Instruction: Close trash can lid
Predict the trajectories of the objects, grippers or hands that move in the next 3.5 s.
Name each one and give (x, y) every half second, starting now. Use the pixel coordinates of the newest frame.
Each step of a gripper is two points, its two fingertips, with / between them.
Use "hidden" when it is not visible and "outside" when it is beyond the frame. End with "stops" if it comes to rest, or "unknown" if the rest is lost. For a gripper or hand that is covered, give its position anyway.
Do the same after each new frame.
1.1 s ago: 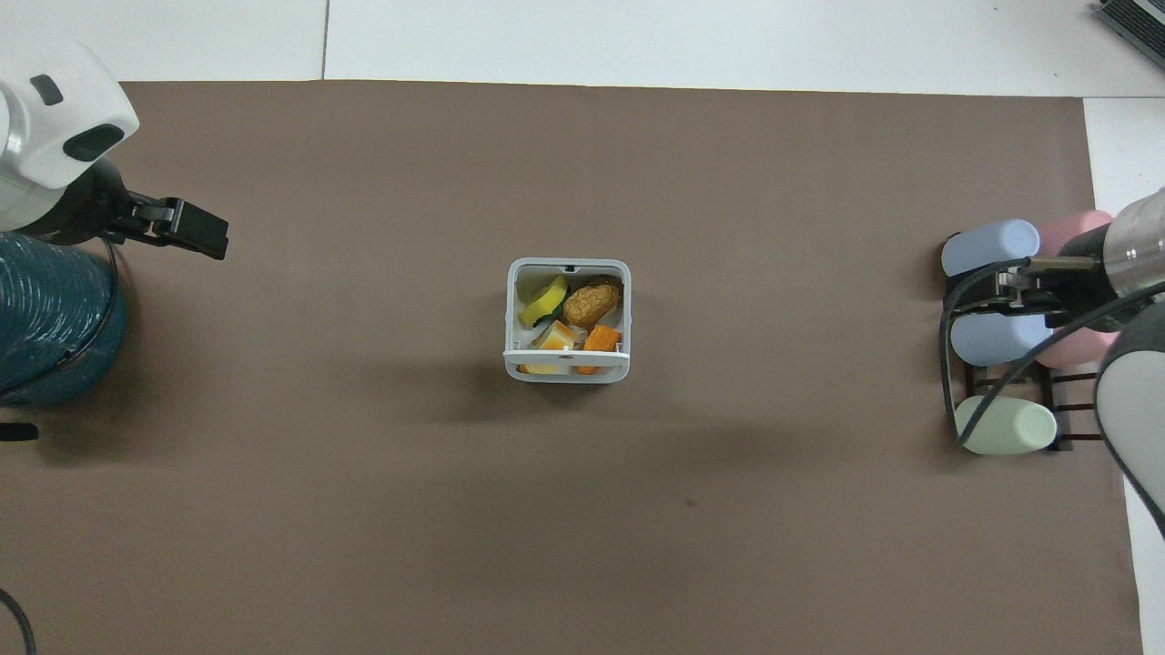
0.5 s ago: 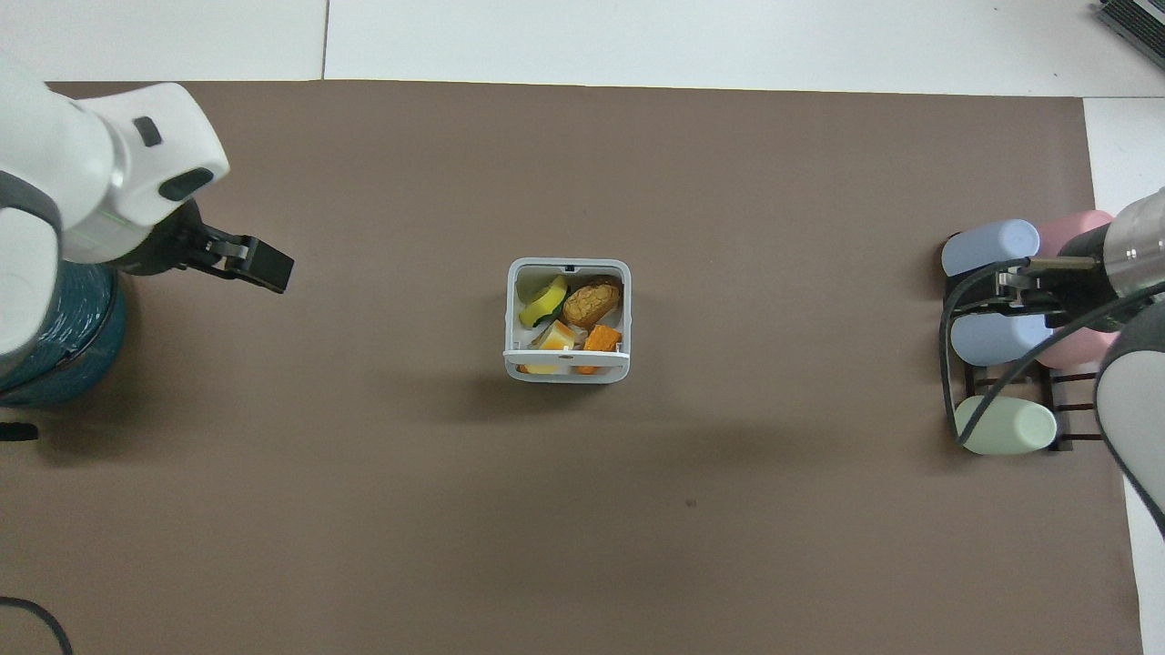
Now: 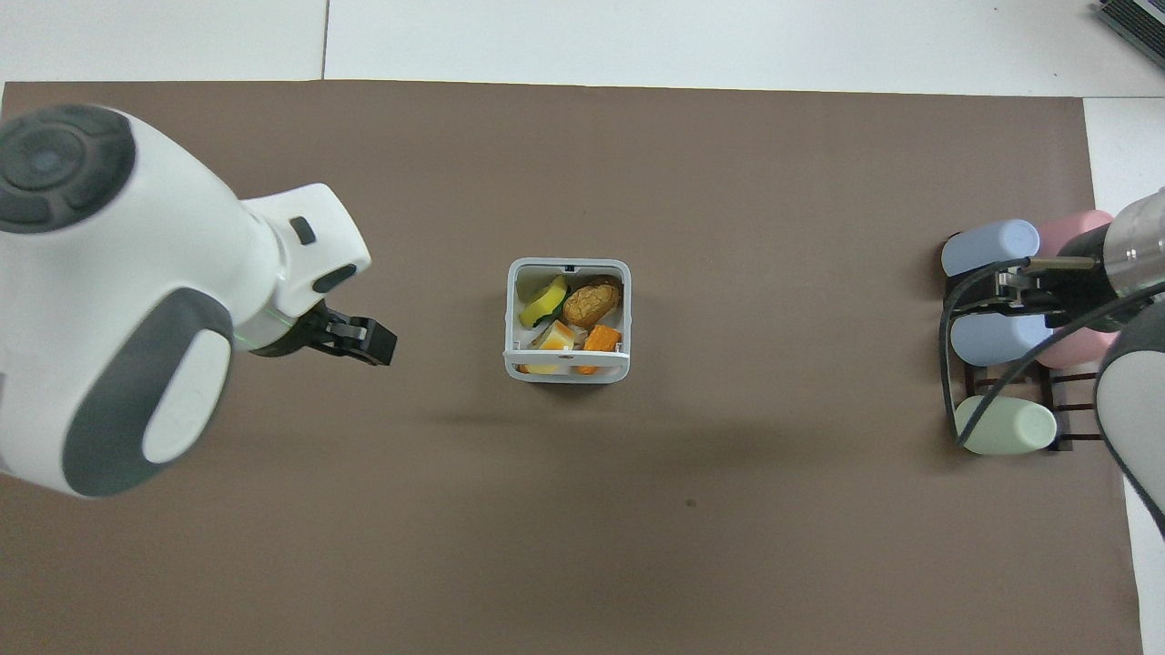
white trash can lid: (566, 362) (566, 362) (566, 356) (568, 325) stops
robot's left gripper: (441, 410)/(359, 395) (541, 435)/(525, 433) (587, 365)/(574, 364) (578, 311)/(566, 311) (586, 300)/(575, 301) (583, 306)/(572, 307) (508, 300)/(493, 302) (296, 287)/(270, 285)

